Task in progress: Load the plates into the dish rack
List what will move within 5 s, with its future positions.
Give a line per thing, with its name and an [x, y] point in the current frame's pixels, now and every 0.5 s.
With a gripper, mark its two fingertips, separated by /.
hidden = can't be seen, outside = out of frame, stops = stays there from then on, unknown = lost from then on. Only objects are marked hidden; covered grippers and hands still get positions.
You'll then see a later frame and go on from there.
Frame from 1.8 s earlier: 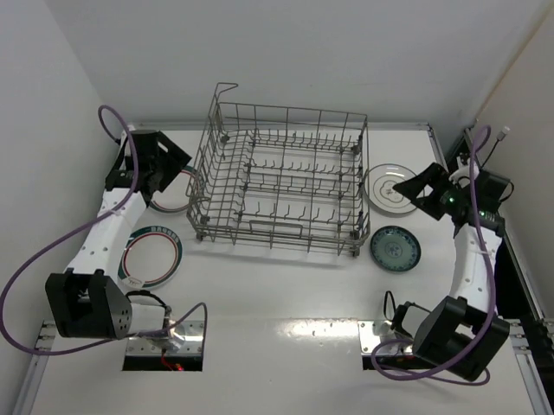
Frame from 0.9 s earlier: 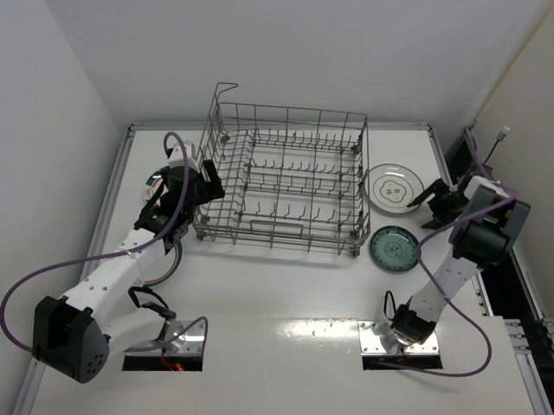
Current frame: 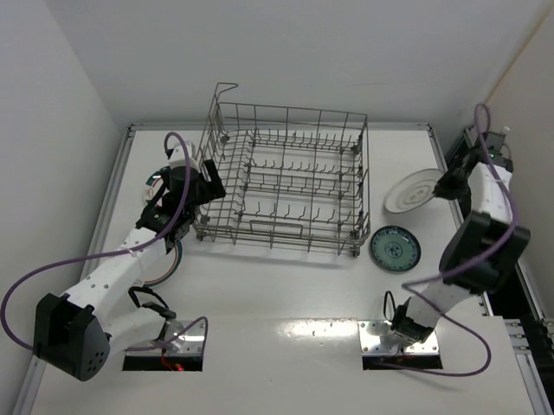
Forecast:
white plate with thin dark rim: [414, 191] [414, 145] [363, 183] [352, 183] [341, 191] stops
small blue-green patterned plate: [395, 249] [395, 249] [395, 249] [395, 249] [395, 249] [394, 249] [387, 246] [420, 200] [370, 167] [335, 165] [330, 182]
robot's right gripper: [435, 192]/[436, 192] [439, 152]/[439, 152] [384, 179]/[384, 179] [371, 171]/[371, 171] [341, 174]/[351, 174] [419, 215]/[446, 233] [396, 262]/[404, 275] [413, 242]/[413, 242] [393, 162]/[393, 162] [348, 173]/[348, 173] [344, 196]/[344, 196]

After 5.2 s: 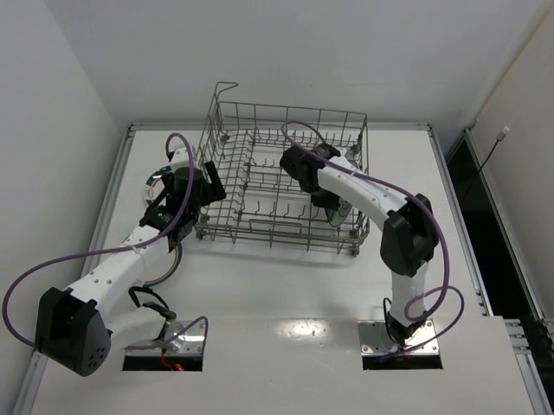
small blue-green patterned plate: [328, 192] [329, 187] [326, 164] [330, 171] [335, 172] [331, 180] [326, 196] stops
robot's left gripper: [194, 188]/[219, 182] [190, 193]/[218, 187] [188, 195]/[216, 190] [188, 195]/[216, 190] [188, 195]/[216, 190] [187, 195]/[215, 189] [186, 195]/[214, 190] [155, 186]/[184, 170] [142, 206]/[159, 188] [147, 211]/[158, 194] [156, 208]/[157, 207]
robot's right gripper: [335, 207]/[335, 207] [337, 200]/[337, 200] [338, 171]/[338, 171] [339, 187]/[339, 187] [346, 184]/[346, 184] [340, 191]/[340, 191] [328, 213]/[330, 214] [325, 186]/[340, 191] [351, 164]/[367, 172] [363, 177]/[377, 185] [371, 177]/[385, 187]

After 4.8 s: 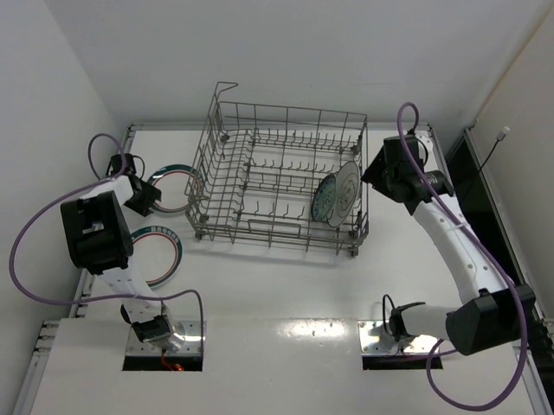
white plate with green and red rim: [174, 188] [175, 186] [161, 153] [165, 114] [212, 115] [264, 135] [289, 154] [285, 153] stops
robot's left gripper: [153, 209]/[158, 202] [155, 206]/[156, 205] [135, 172]/[135, 172] [137, 113]/[137, 113] [185, 106]/[185, 106] [221, 131]/[221, 131] [251, 155]/[251, 155] [244, 149]/[244, 149] [243, 142]/[243, 142] stops
robot's right gripper: [368, 176]/[382, 185] [374, 176]/[388, 186] [371, 174]/[384, 183] [351, 161]/[363, 170] [326, 151]/[330, 165] [298, 160]/[299, 172] [295, 164]/[295, 170] [311, 165]/[311, 172] [322, 164]/[320, 173] stops

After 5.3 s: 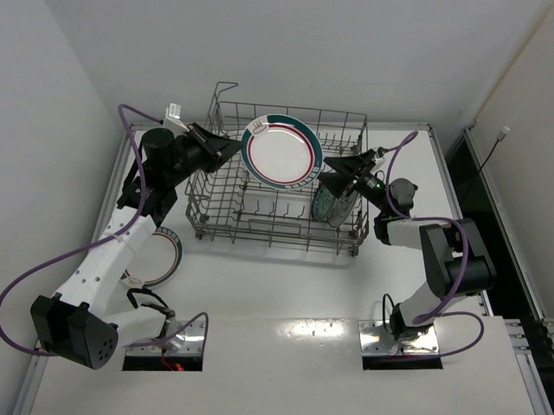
white plate with green and red rim: [282, 151] [282, 151] [280, 151] [285, 144] [310, 144] [328, 172] [317, 190] stops
robot's left gripper: [242, 143]/[242, 143] [241, 142]/[241, 142] [241, 142]/[241, 142] [245, 140]/[245, 140] [202, 157]/[223, 137] [150, 195]/[173, 168] [151, 199]/[174, 172] [150, 230]/[175, 206] [165, 288]/[183, 261] [170, 294]/[183, 266] [161, 288]/[169, 260]
robot's right gripper: [325, 160]/[318, 172] [341, 149]/[336, 157] [324, 155]/[325, 164] [307, 163]/[307, 163] [349, 140]/[349, 140] [353, 177]/[353, 177] [329, 181]/[329, 181] [314, 167]/[329, 169] [336, 144]/[352, 149] [334, 155]/[349, 159] [333, 153]/[347, 157]

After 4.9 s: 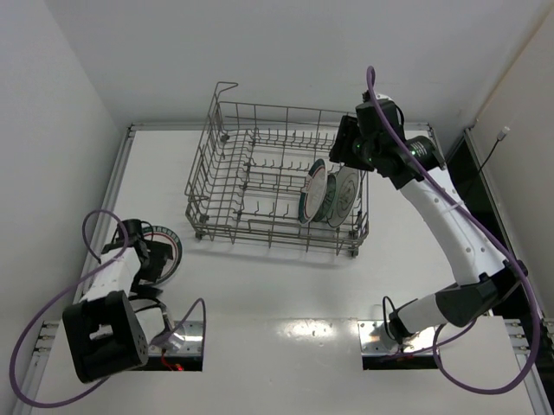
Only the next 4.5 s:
white plate with green and red rim: [149, 257] [164, 229] [152, 195] [132, 121] [238, 113] [290, 136] [310, 147] [301, 175] [303, 186] [300, 189]
robot's left gripper: [161, 289]/[171, 261] [160, 261]/[161, 260] [142, 223]/[142, 223] [120, 145]/[120, 145] [211, 135]/[211, 135] [256, 148]/[256, 148] [233, 166]/[247, 147] [193, 174]/[213, 154] [196, 177]/[216, 158] [198, 179]/[218, 159]
robot's right gripper: [334, 153]/[348, 157] [331, 154]/[345, 158] [329, 155]/[342, 158] [310, 156]/[323, 159] [301, 146]/[311, 151] [301, 145]/[309, 149] [326, 147]/[328, 148] [312, 177]/[314, 178] [311, 182]/[313, 182] [301, 184]/[315, 185]

